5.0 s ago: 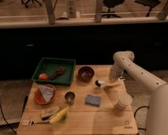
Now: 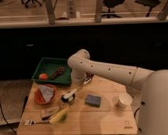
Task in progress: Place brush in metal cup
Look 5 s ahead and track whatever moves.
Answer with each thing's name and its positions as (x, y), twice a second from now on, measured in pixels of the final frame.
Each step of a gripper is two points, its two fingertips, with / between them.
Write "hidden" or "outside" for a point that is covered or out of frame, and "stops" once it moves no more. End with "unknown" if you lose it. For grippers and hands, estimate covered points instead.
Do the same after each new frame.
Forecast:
robot's right gripper: (78, 91)/(77, 90) (77, 91)/(76, 90) (77, 91)/(76, 90) (77, 91)/(76, 90) (76, 91)/(76, 90) (76, 90)/(75, 90) (76, 90)/(75, 90) (76, 90)/(75, 89) (76, 90)/(75, 89) stops

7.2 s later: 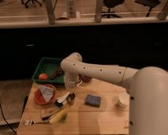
robot's right gripper: (71, 95)/(69, 93) (75, 98)/(64, 91) (77, 100)/(63, 90) stops

